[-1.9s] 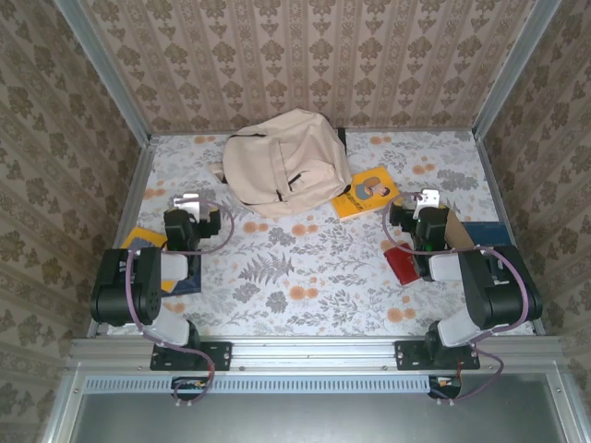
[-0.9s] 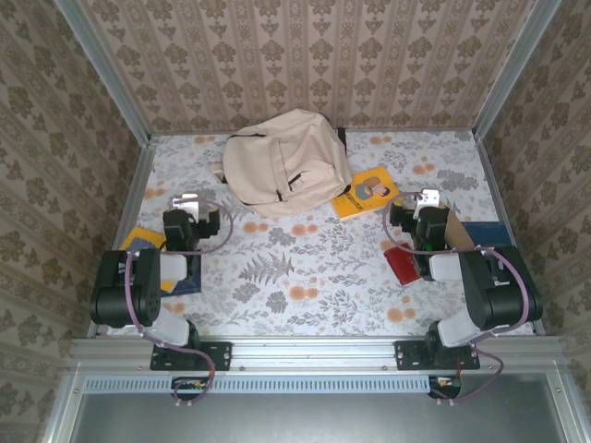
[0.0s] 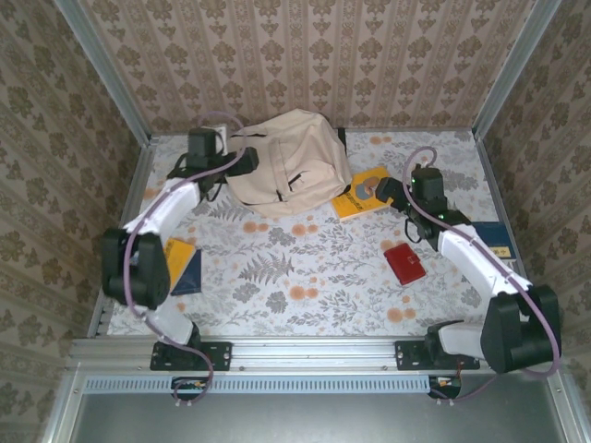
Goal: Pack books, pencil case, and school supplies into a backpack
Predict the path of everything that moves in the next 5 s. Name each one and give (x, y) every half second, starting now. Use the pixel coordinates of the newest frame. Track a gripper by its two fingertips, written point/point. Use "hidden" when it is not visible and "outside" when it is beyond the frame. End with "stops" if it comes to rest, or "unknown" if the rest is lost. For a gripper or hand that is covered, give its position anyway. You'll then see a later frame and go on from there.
beige backpack: (286, 163) (286, 163) (276, 188) (275, 198) (275, 202) (272, 216) (272, 221) stops
robot's left gripper: (224, 158)/(252, 152) (244, 178)/(267, 172) (254, 227)/(279, 223) (275, 228)/(300, 223) (231, 220)/(249, 213) (253, 253)/(269, 251) (271, 224)/(292, 221) (270, 218)/(287, 213) (269, 219)/(284, 214) (295, 221)/(309, 219) (307, 232)/(320, 228)
robot's right gripper: (387, 184)/(416, 197) (353, 198)/(381, 209) (336, 206)/(357, 216) (330, 210)/(347, 219) (309, 226)/(321, 232) (314, 222)/(324, 227) (322, 215)/(337, 219) (326, 239)/(337, 241) (335, 239)/(339, 240) stops

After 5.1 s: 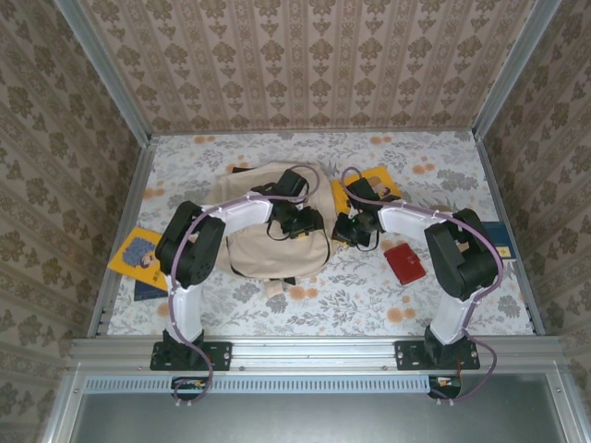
robot's left gripper: (310, 230)/(322, 226) (325, 225)/(334, 221) (321, 218)/(333, 213) (312, 210)/(323, 204) (273, 203)/(283, 197) (281, 200)/(289, 196) (281, 201)/(289, 197) (286, 192)/(295, 188) (299, 186)/(304, 184) (300, 188)/(303, 187) (300, 186)/(309, 182)
robot's right gripper: (336, 237)/(339, 238) (345, 230)/(351, 233) (345, 222)/(355, 227) (334, 220)/(345, 222) (313, 225)/(327, 219) (315, 220)/(322, 216) (321, 213)/(325, 210) (317, 213)/(321, 211) (322, 218)/(323, 217) (326, 236)/(327, 236) (337, 243)/(338, 243)

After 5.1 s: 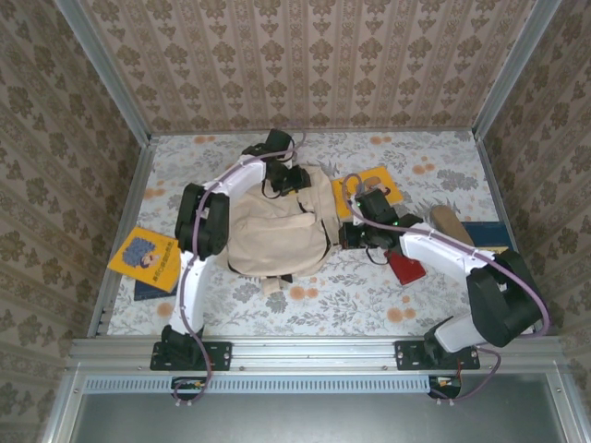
beige backpack: (273, 221) (276, 221) (278, 220) (280, 219) (281, 218) (281, 217) (279, 215) (277, 212) stops
robot's left gripper: (300, 188)/(310, 184) (322, 217)/(331, 214) (328, 225)/(339, 221) (337, 222)/(339, 222) (336, 201)/(336, 201) (337, 193)/(337, 193) (295, 185)/(309, 176) (294, 236)/(311, 234) (292, 258)/(305, 257) (292, 257)/(306, 255) (299, 258)/(306, 257)
robot's right gripper: (342, 235)/(343, 235) (348, 223)/(348, 223) (345, 237)/(345, 237) (340, 240)/(341, 240) (336, 247)/(337, 247) (310, 256)/(310, 256) (329, 234)/(347, 238) (333, 231)/(346, 242) (318, 227)/(323, 234) (314, 225)/(317, 228) (314, 225)/(316, 228)

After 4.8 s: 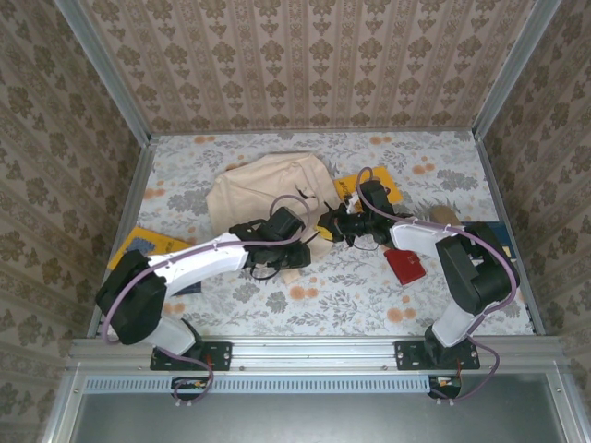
beige backpack: (273, 209) (273, 209) (276, 208) (282, 210) (288, 212) stops
robot's left gripper: (297, 258)/(307, 256) (302, 257)/(302, 257) (279, 255)/(279, 255) (255, 257)/(255, 257) (296, 247)/(296, 247) (310, 250)/(310, 250) (301, 251)/(301, 251) (282, 245)/(282, 245) (272, 250)/(272, 250) (271, 251)/(271, 251) (258, 232)/(258, 232)
robot's right gripper: (314, 225)/(316, 228) (315, 225)/(317, 227) (328, 223)/(329, 224) (336, 223)/(336, 224) (340, 223)/(356, 238) (329, 244)/(338, 257) (331, 242)/(334, 246) (336, 249)/(337, 249) (337, 240)/(337, 240) (329, 230)/(330, 230) (315, 217)/(315, 217)

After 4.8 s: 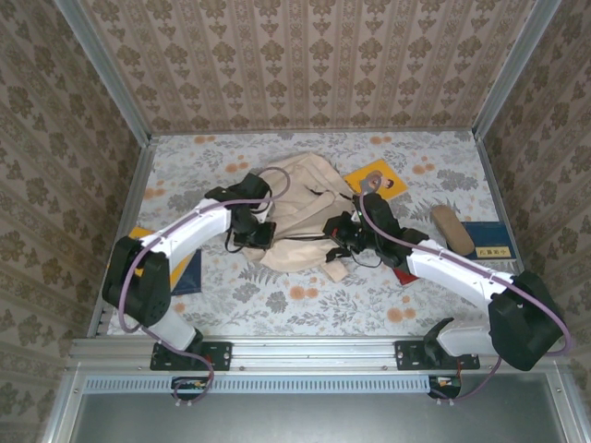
beige backpack: (293, 213) (288, 210) (283, 206) (282, 204) (284, 203) (287, 203) (289, 203) (291, 204) (292, 205) (295, 210) (297, 215)
yellow book with blue-haired figure: (150, 258) (151, 259) (152, 259) (160, 259) (178, 258) (196, 258) (195, 258) (195, 258) (196, 259) (203, 260) (211, 262)
robot's left gripper: (266, 243)/(266, 243) (239, 222)/(241, 222) (182, 235)/(200, 219) (158, 260)/(175, 239) (200, 246)/(221, 234) (196, 245)/(218, 228) (182, 265)/(199, 247) (180, 265)/(194, 248) (183, 265)/(196, 249) (198, 259)/(211, 247) (178, 274)/(194, 255)
robot's right gripper: (325, 225)/(325, 225) (299, 209)/(299, 209) (285, 206)/(296, 213) (298, 216)/(325, 225) (316, 211)/(345, 219) (287, 208)/(315, 210) (226, 222)/(243, 218) (215, 232)/(228, 227) (223, 245)/(234, 240) (242, 271)/(251, 266) (227, 252)/(239, 247)

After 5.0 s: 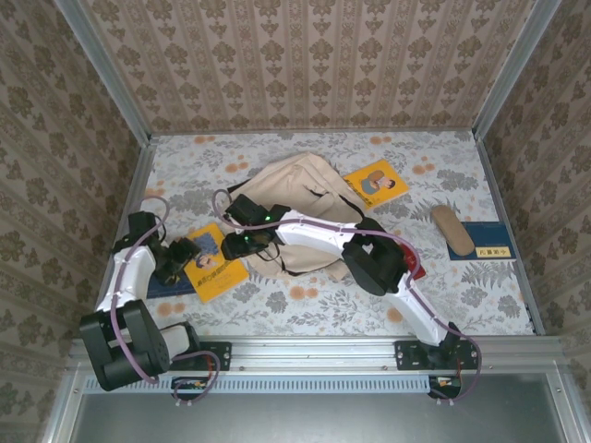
yellow book with blue-haired figure: (211, 262) (214, 257) (218, 251) (221, 237) (220, 209) (226, 182) (243, 159) (258, 160) (279, 168) (333, 184) (386, 200)
robot's left gripper: (177, 273)/(194, 254) (188, 275)/(203, 256) (193, 272)/(210, 252) (208, 251)/(217, 237) (204, 230)/(206, 227) (231, 183)/(234, 181) (244, 160)/(245, 157) (247, 158)/(248, 155) (240, 180)/(251, 158) (284, 211)/(313, 209) (345, 228)/(367, 247)
robot's right gripper: (227, 252)/(239, 247) (230, 253)/(240, 250) (234, 251)/(241, 250) (238, 243)/(245, 243) (238, 239)/(257, 241) (258, 196)/(275, 211) (274, 174)/(281, 195) (277, 164)/(277, 175) (302, 173)/(303, 177) (374, 185)/(377, 188) (430, 205)/(433, 208)

